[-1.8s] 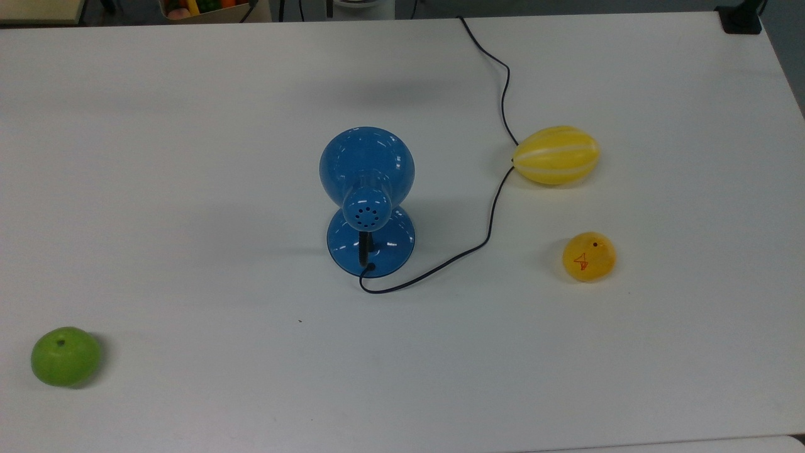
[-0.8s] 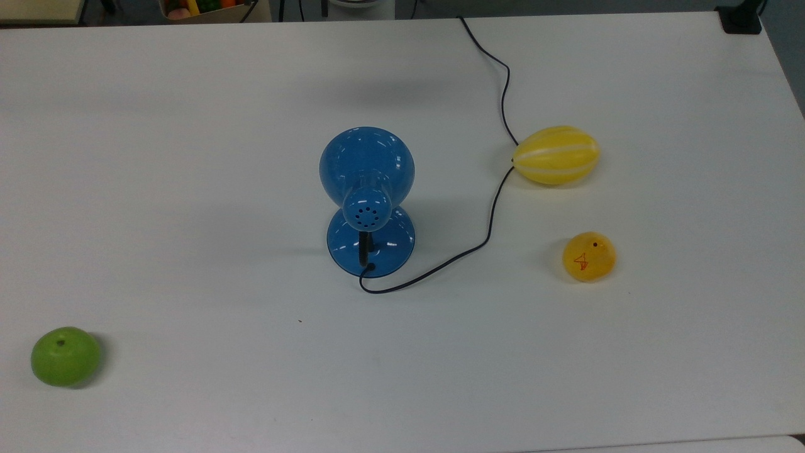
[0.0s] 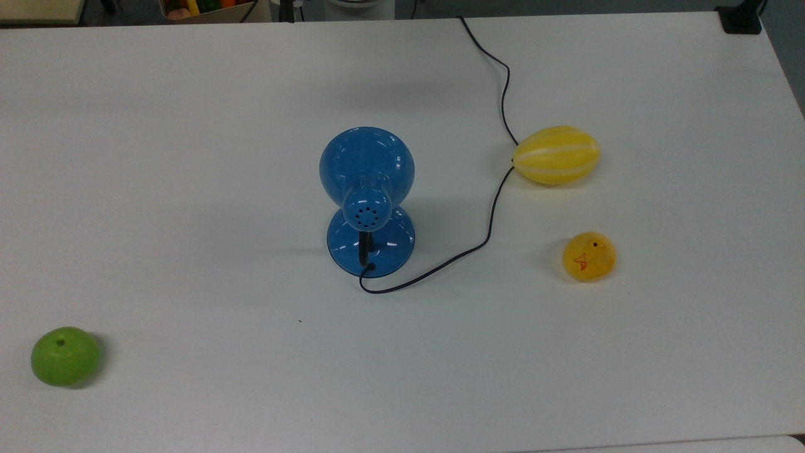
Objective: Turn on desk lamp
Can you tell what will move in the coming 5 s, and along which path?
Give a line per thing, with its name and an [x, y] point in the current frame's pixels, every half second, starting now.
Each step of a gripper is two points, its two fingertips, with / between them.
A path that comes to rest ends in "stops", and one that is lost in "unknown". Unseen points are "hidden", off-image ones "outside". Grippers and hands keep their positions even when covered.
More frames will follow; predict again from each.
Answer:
black two-finger gripper: [283, 20]/[291, 21] [294, 24]/[300, 24] [317, 29]/[323, 29] [345, 65]/[351, 65] [351, 110]/[357, 110] [360, 141]/[367, 141] [368, 176]/[374, 176] [371, 198]/[377, 198] [370, 207]/[376, 207] [369, 214]/[375, 214] [369, 215]/[375, 215]

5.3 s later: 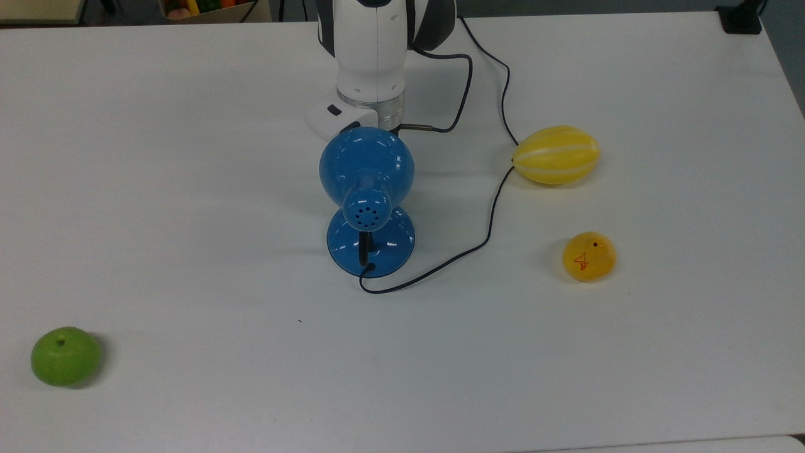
black two-finger gripper: [369, 214]/[375, 214] [367, 212]/[374, 212] [367, 212]/[374, 212] [368, 215]/[374, 215] [367, 215]/[373, 215] [359, 192]/[365, 192] [344, 135]/[350, 135] [333, 81]/[339, 82] [312, 50]/[324, 52] [314, 38]/[326, 40] [335, 28]/[342, 29]

